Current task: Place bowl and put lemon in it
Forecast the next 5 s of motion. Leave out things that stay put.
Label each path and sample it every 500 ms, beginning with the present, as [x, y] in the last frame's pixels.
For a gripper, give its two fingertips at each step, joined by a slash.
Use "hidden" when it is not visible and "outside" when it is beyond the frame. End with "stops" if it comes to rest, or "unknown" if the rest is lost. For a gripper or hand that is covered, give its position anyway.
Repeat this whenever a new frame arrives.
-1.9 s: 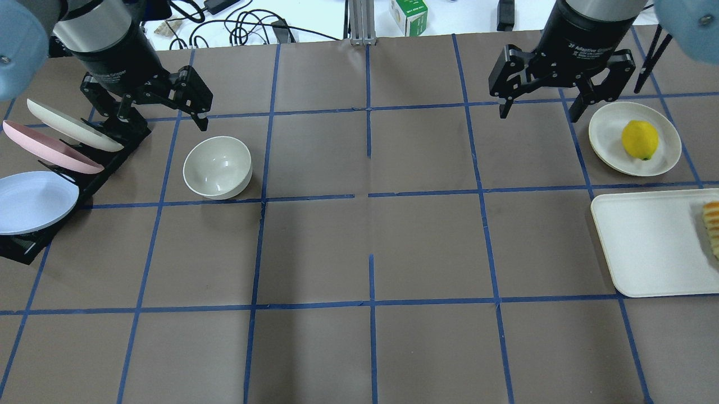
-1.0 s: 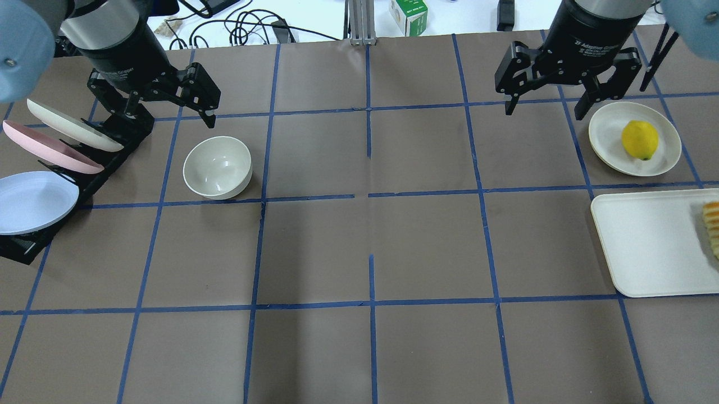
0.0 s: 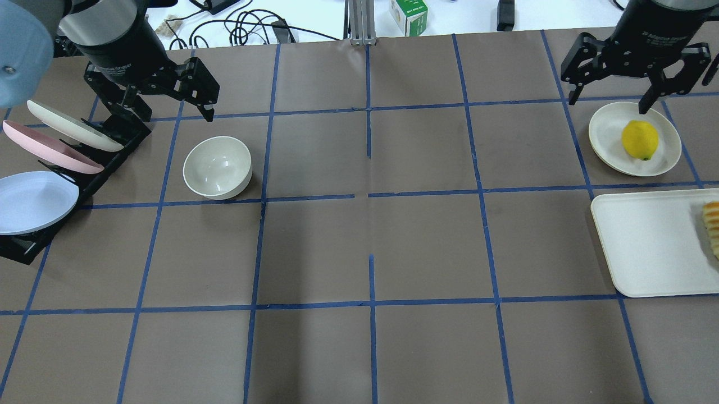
white bowl: [218, 167] [218, 167] [218, 167] [218, 167] [218, 167] [218, 167] [218, 167] [218, 167] [218, 167] [217, 165] [235, 155]
yellow lemon: [639, 139] [639, 139] [639, 139] [639, 139] [639, 139] [639, 139] [640, 140] [644, 140] [646, 131] [627, 122] [601, 116]
robot's left gripper: [153, 118]/[210, 117] [158, 121]/[214, 120] [155, 118]/[211, 117] [157, 121]/[213, 121] [156, 121]/[212, 120] [156, 122]/[211, 121] [156, 130]/[205, 131] [149, 140]/[189, 141] [171, 159]/[204, 160] [194, 163]/[202, 163] [210, 159]/[210, 159]
robot's right gripper: [573, 102]/[637, 110] [606, 94]/[666, 94] [648, 105]/[701, 101] [649, 117]/[696, 113] [636, 130]/[679, 127] [625, 143]/[665, 141] [622, 147]/[659, 145] [630, 146]/[656, 145] [631, 137]/[659, 136] [610, 128]/[639, 127] [580, 121]/[612, 120]

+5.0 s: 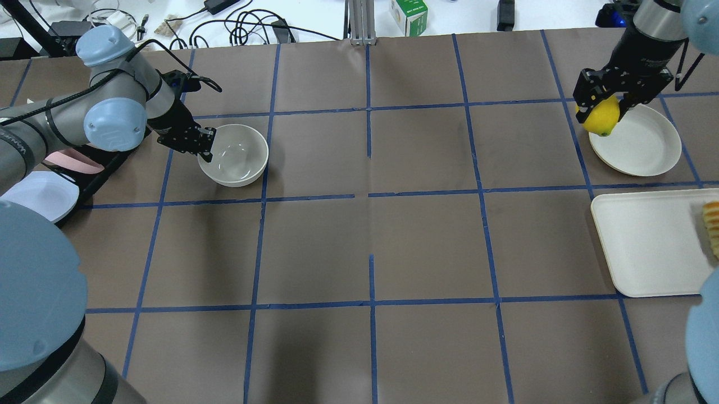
white bowl: [234, 155] [299, 153] [353, 162] [367, 171] stops
yellow lemon: [601, 116] [578, 113] [542, 110] [512, 113] [463, 115] [403, 139] [370, 160] [363, 169] [364, 164] [367, 173] [364, 182]
robot's left gripper: [209, 159]/[209, 159] [268, 157]/[268, 157] [321, 167]/[321, 167] [338, 179]/[339, 178] [309, 166]/[339, 162] [238, 140]/[282, 142] [200, 134]/[248, 139] [197, 132]/[246, 137] [195, 130]/[245, 134] [188, 128]/[239, 132] [183, 122]/[236, 126]
robot's right gripper: [581, 121]/[612, 120] [558, 118]/[591, 117] [521, 115]/[555, 116] [492, 118]/[526, 119] [447, 117]/[479, 121] [385, 139]/[415, 142] [355, 165]/[383, 166] [350, 172]/[377, 173] [351, 166]/[378, 168] [346, 162]/[386, 165] [359, 141]/[403, 146]

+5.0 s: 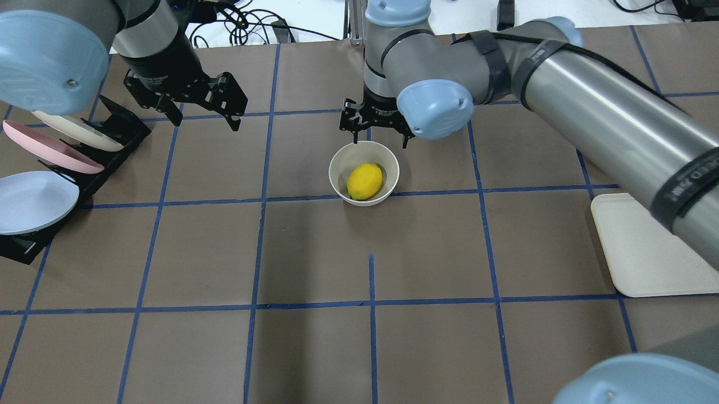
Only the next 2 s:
robot's right gripper: [358, 142]/[402, 147] [427, 113]/[480, 117] [490, 107]/[552, 113] [505, 129]/[567, 132] [508, 132]/[570, 134]

